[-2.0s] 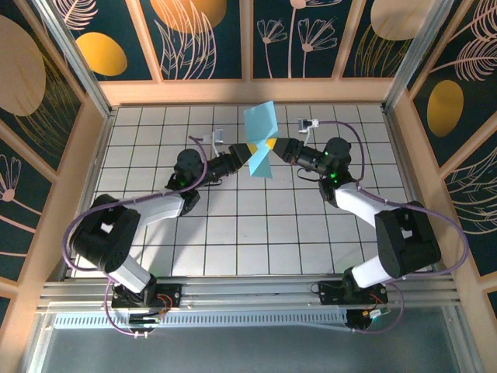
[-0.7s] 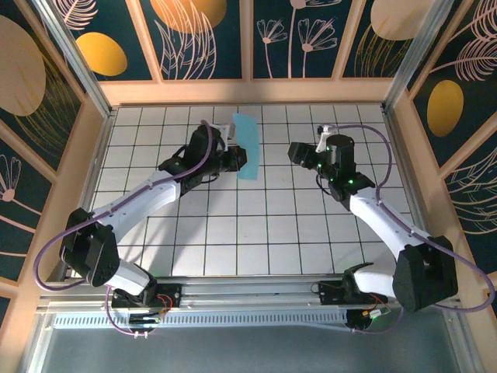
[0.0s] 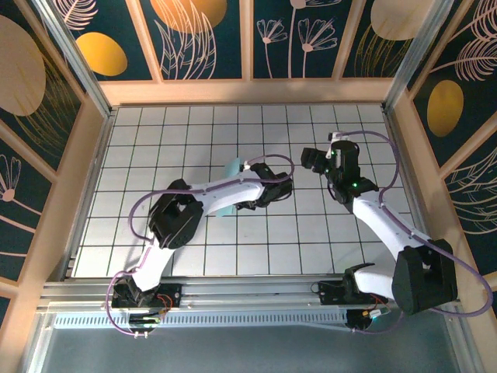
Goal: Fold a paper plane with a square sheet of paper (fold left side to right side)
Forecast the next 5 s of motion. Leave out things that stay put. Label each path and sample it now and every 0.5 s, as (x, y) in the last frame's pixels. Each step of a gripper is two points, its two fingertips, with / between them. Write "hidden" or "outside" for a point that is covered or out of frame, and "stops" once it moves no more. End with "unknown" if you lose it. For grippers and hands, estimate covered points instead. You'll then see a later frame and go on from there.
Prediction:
light blue paper: (230, 189) (238, 200) (239, 200) (239, 200) (239, 200) (240, 200) (245, 198) stops
robot's left gripper: (228, 195)/(228, 195) (239, 205)/(246, 207) (245, 187)/(260, 189) (213, 178)/(226, 172) (210, 180)/(221, 174) (214, 188)/(223, 184) (225, 203)/(233, 200) (228, 203)/(234, 201) (231, 203)/(235, 201) (233, 204)/(237, 202) (235, 203)/(235, 203)
robot's right gripper: (308, 152)/(331, 155) (308, 154)/(330, 158) (299, 167)/(316, 170) (266, 195)/(268, 196) (250, 197)/(251, 197) (253, 201)/(253, 201) (258, 198)/(258, 198) stops

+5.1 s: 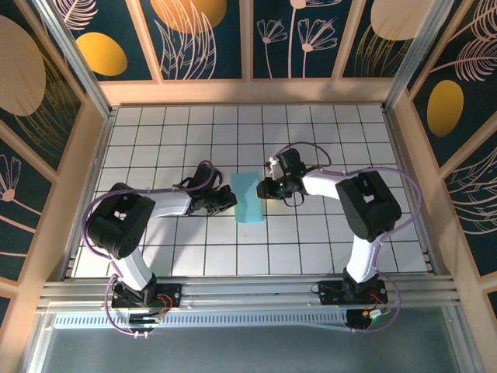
robot's left gripper: (235, 203)/(235, 203) (237, 201)/(237, 201) (237, 202)/(237, 202) (237, 202)/(237, 202) (235, 203)/(238, 201) (230, 181)/(233, 179) (247, 190)/(247, 190) stops
robot's right gripper: (258, 195)/(263, 195) (248, 213)/(258, 203) (245, 230)/(252, 214) (238, 218)/(245, 205) (244, 214)/(244, 214) (243, 216)/(243, 216) (238, 221)/(238, 221) (239, 219)/(239, 219) (243, 213)/(243, 213) (246, 208)/(246, 208) (248, 209)/(248, 209)

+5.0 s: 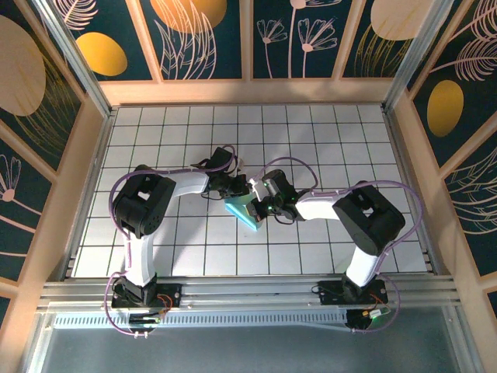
robot's left gripper: (248, 192)/(248, 192) (248, 192)/(248, 192) (248, 192)/(248, 192) (236, 171)/(237, 171) (232, 193)/(232, 193) (233, 193)/(233, 193) (233, 193)/(233, 193) (233, 193)/(233, 193) (233, 193)/(233, 193) (234, 193)/(234, 193) (231, 185)/(234, 184)

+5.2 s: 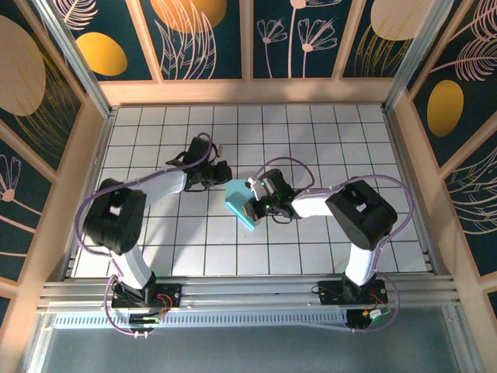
robot's left gripper: (229, 177)/(230, 176) (239, 204)/(239, 204) stops
robot's right gripper: (246, 209)/(246, 209) (246, 209)/(246, 209) (246, 209)/(246, 209) (246, 209)/(246, 209) (249, 206)/(254, 204) (250, 209)/(250, 209) (246, 221)/(246, 221) (248, 226)/(248, 226) (248, 227)/(248, 227) (248, 228)/(248, 228) (251, 231)/(251, 231)

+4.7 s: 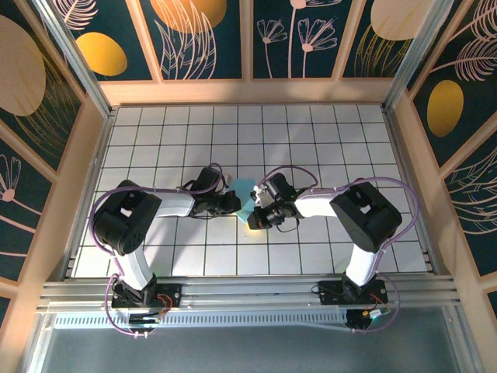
robot's left gripper: (239, 207)/(239, 207) (239, 207)/(239, 207) (239, 207)/(240, 207) (239, 207)/(240, 207) (236, 200)/(236, 200) (243, 213)/(244, 213) (244, 213)/(244, 213) (243, 212)/(243, 212) (242, 211)/(243, 211) (229, 200)/(230, 200) (219, 192)/(220, 192)

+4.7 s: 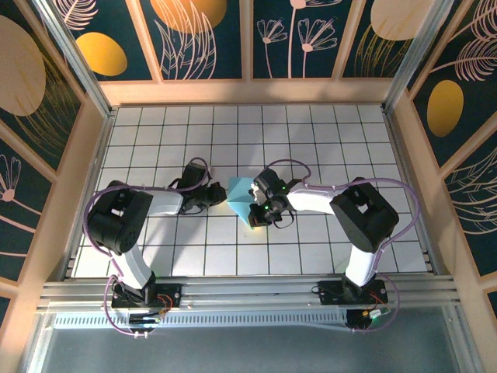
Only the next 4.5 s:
robot's left gripper: (224, 196)/(224, 195) (233, 200)/(234, 200) (238, 204)/(238, 204) stops
robot's right gripper: (253, 225)/(253, 225) (253, 225)/(253, 225) (253, 225)/(253, 225) (254, 223)/(254, 223) (248, 214)/(248, 214) (244, 218)/(244, 218) (242, 218)/(242, 218) (243, 219)/(243, 219) (246, 222)/(246, 222) (250, 227)/(250, 227)

